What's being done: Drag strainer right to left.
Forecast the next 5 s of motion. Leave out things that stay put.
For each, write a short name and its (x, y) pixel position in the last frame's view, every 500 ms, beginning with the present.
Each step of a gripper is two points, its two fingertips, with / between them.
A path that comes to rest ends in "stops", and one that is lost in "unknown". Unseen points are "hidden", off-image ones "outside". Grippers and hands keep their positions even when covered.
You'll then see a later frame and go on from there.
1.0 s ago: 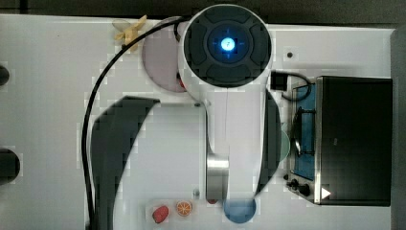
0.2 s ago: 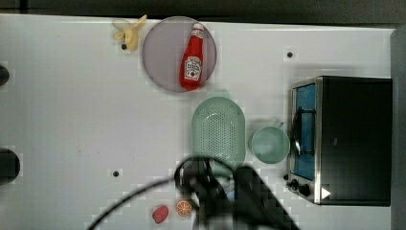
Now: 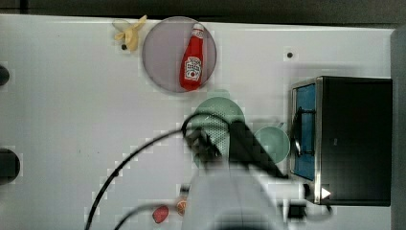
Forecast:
green oval strainer: (219, 135) (219, 135) (216, 136) (209, 140) (202, 142) (186, 143) (169, 143) (151, 142) (130, 135) (115, 128) (94, 131)
gripper: (232, 180)/(205, 141) (224, 165)/(209, 139) (215, 146)/(209, 119) (200, 139)/(198, 113) (185, 153)/(183, 128) (164, 154)/(163, 128) (146, 150)/(146, 124) (130, 144)/(132, 118) (103, 137)/(105, 111) (92, 132)/(94, 106) (77, 141)/(81, 115)

